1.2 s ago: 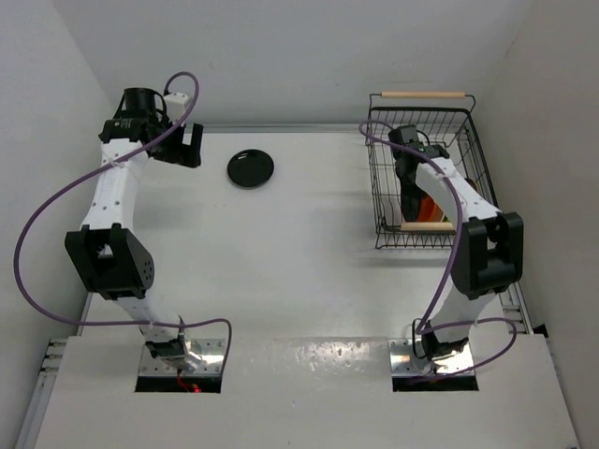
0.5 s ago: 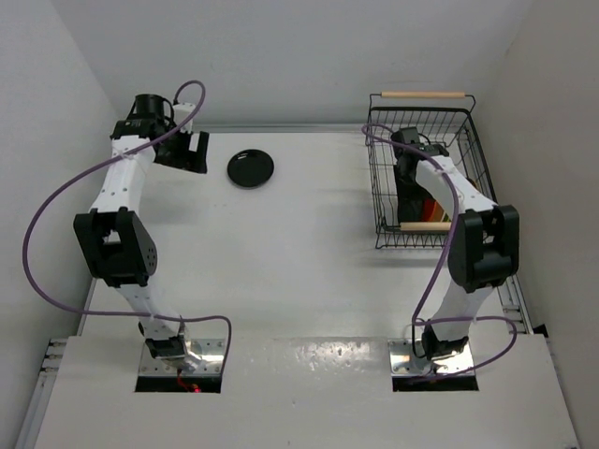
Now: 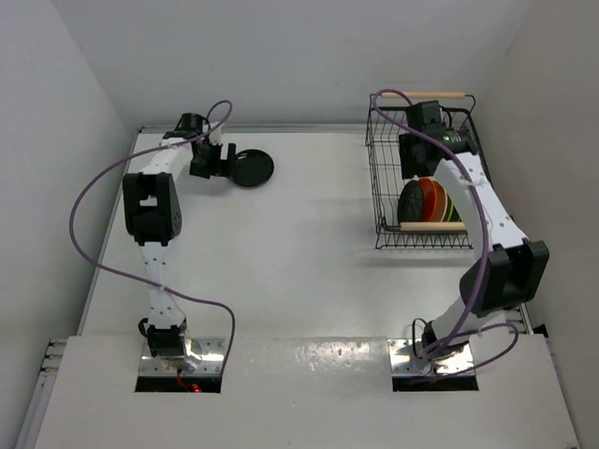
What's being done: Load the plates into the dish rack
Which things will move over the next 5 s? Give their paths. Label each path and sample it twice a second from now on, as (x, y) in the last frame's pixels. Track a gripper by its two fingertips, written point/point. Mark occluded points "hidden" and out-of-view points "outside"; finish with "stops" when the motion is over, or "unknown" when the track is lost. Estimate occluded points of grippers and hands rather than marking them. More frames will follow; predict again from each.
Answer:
glossy black plate: (251, 168) (265, 178) (277, 178) (287, 192) (366, 156) (400, 182) (400, 198) (400, 206) stops
robot's left gripper: (209, 176)/(234, 178) (243, 170)/(244, 170) (252, 168)/(252, 168) (279, 172)/(279, 172) (227, 144)/(252, 159) (208, 151)/(236, 164) (206, 153)/(233, 166) (204, 153)/(232, 165) (202, 166)/(230, 178) (209, 210)/(234, 226) (206, 218)/(230, 237)
robot's right gripper: (417, 173)/(444, 170) (416, 170)/(445, 167) (342, 186)/(373, 175) (304, 190)/(305, 190) (370, 156)/(372, 156) (420, 172)/(422, 172) (410, 202)/(411, 201) (404, 194)/(426, 192) (440, 197)/(477, 212) (429, 277)/(453, 304) (426, 276)/(449, 303)

